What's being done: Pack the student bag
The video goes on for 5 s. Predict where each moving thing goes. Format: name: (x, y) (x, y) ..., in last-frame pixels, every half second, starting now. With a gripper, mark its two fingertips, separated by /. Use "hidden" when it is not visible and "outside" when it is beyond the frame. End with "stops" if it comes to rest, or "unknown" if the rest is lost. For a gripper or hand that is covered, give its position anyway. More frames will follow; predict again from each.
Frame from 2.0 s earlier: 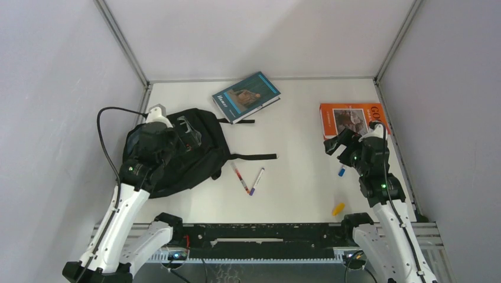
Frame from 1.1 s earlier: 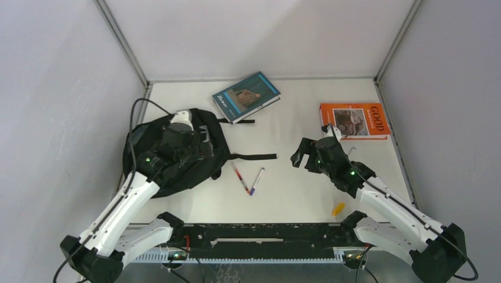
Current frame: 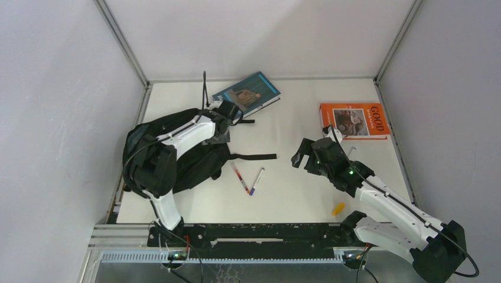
black backpack: (177, 152) (171, 147) (156, 133) (170, 119) (183, 131) (183, 131) (185, 129) (188, 125) stops
robot's left gripper: (207, 142)/(220, 141) (203, 131)/(203, 131) (172, 104)/(172, 104) (167, 76)/(167, 76) (168, 90)/(186, 77) (185, 137)/(208, 137) (210, 156)/(210, 156) (206, 125)/(228, 124) (247, 98)/(264, 111) (257, 98)/(268, 112) (254, 99)/(262, 109)
robot's right gripper: (293, 159)/(313, 165) (296, 159)/(316, 165) (298, 158)/(319, 165) (296, 160)/(316, 166) (297, 162)/(317, 169) (291, 163)/(311, 168) (290, 161)/(309, 166) (293, 161)/(313, 167) (302, 155)/(320, 164) (318, 157)/(336, 168) (314, 159)/(332, 170)

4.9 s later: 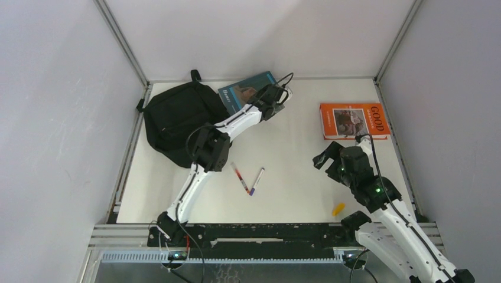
teal Humor book: (250, 96) (250, 96) (250, 94) (256, 100) (270, 119) (276, 129) stops
robot's left gripper: (254, 99)/(264, 111) (255, 95)/(262, 106) (259, 99)/(261, 101) (270, 103)/(270, 103) (289, 121)/(290, 121) (283, 108)/(302, 114) (239, 111)/(257, 111) (246, 128)/(263, 129) (249, 144)/(266, 142) (243, 136)/(262, 135) (253, 147)/(269, 144)
robot's right gripper: (315, 159)/(334, 170) (311, 158)/(329, 168) (309, 158)/(327, 169) (309, 157)/(327, 168) (315, 155)/(332, 166) (318, 158)/(334, 170) (296, 155)/(311, 166) (284, 141)/(295, 153) (282, 131)/(294, 142) (290, 136)/(303, 146) (284, 141)/(293, 150)

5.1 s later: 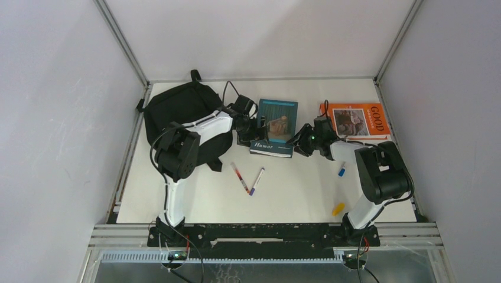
teal Humor book: (274, 128) (274, 127) (276, 122) (272, 119) (268, 116) (267, 103) (268, 101) (278, 103) (291, 107) (312, 125) (318, 137)
robot's left gripper: (253, 147)/(270, 144) (251, 143)/(269, 141) (242, 138)/(259, 133) (253, 136)/(262, 126) (260, 124)/(262, 119) (262, 111)/(263, 106) (263, 111)/(264, 106) (261, 112)/(262, 106) (234, 125)/(248, 115) (198, 143)/(220, 141) (219, 140)/(219, 140)
robot's right gripper: (286, 143)/(292, 148) (292, 141)/(292, 141) (297, 136)/(297, 136) (296, 134)/(296, 134) (297, 131)/(304, 141) (291, 141)/(294, 150) (285, 125)/(285, 133) (277, 116)/(275, 120) (286, 122)/(286, 122) (325, 142)/(325, 142) (323, 153)/(323, 153)

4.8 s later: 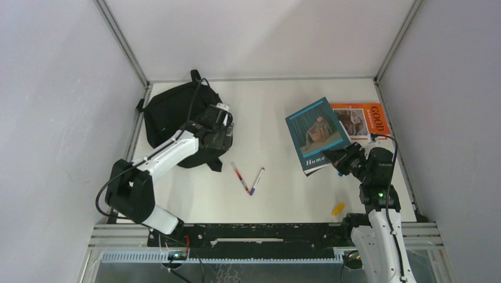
black backpack: (188, 125) (188, 125) (197, 123) (206, 122) (214, 121) (219, 123) (219, 123) (218, 122) (222, 123) (221, 125) (217, 127)
teal Humor book: (319, 136) (317, 139) (317, 139) (318, 140) (318, 141) (319, 145) (317, 145) (315, 146) (312, 141) (284, 139) (257, 140)
robot's left gripper: (209, 142)/(225, 145) (227, 117)/(227, 117) (212, 131)/(232, 137) (228, 123)/(228, 123) (258, 124)/(270, 124) (235, 112)/(252, 113) (231, 134)/(250, 138) (241, 138)/(241, 139) (233, 114)/(233, 114) (225, 108)/(225, 108) (225, 107)/(225, 107)
robot's right gripper: (323, 152)/(323, 152) (323, 155)/(323, 155) (322, 156)/(322, 156) (322, 155)/(322, 155) (323, 156)/(323, 156) (324, 159)/(324, 159) (322, 160)/(322, 160) (321, 161)/(321, 161) (319, 159)/(319, 159) (301, 152)/(301, 152) (274, 151)/(274, 151)

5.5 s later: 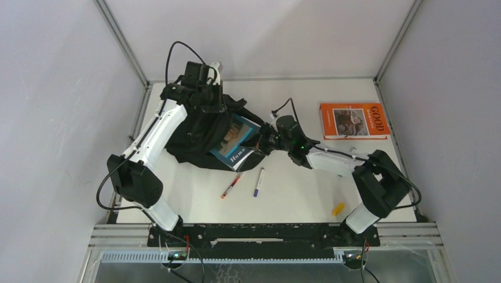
teal Humor book: (233, 139) (224, 132) (214, 126) (216, 127) (218, 127) (214, 125) (215, 126) (218, 127) (218, 128) hidden hidden
robot's left gripper: (227, 109)/(227, 109) (229, 110)/(229, 110) (231, 109)/(231, 109) (229, 107)/(229, 107) (225, 105)/(225, 105) (227, 107)/(227, 107) (227, 106)/(227, 106) (226, 105)/(226, 105) (229, 108)/(229, 108) (227, 119)/(244, 116) (254, 118)/(272, 122)
robot's right gripper: (241, 146)/(241, 146) (230, 137)/(230, 137) (218, 131)/(218, 131) (219, 130)/(228, 139) (226, 130)/(239, 139) (223, 139)/(223, 139) (230, 137)/(242, 142) (248, 130)/(261, 135) (248, 115)/(262, 121) (307, 116)/(322, 127) (350, 134)/(356, 150)

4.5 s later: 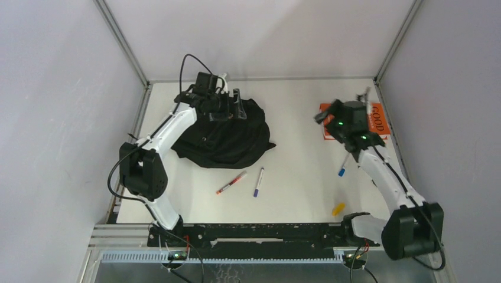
orange Good Morning book: (355, 121) (355, 121) (355, 121) (351, 116) (329, 109) (294, 108) (268, 125) (248, 116) (237, 101) (239, 95) (240, 95)
robot's left gripper: (228, 118)/(246, 117) (254, 118)/(272, 122) (253, 120)/(271, 124) (253, 121)/(271, 125) (249, 120)/(267, 124) (231, 111)/(250, 113) (245, 122)/(259, 124) (252, 120)/(254, 120) (233, 99)/(235, 98) (234, 95)/(235, 94) (236, 95)/(237, 94)
robot's right gripper: (316, 117)/(330, 129) (349, 135)/(355, 150) (344, 129)/(347, 144) (341, 127)/(341, 130) (331, 124)/(331, 124) (308, 127)/(308, 127) (286, 145)/(286, 145) (282, 143)/(290, 142) (279, 147)/(284, 151) (273, 128)/(272, 132) (260, 117)/(257, 118)

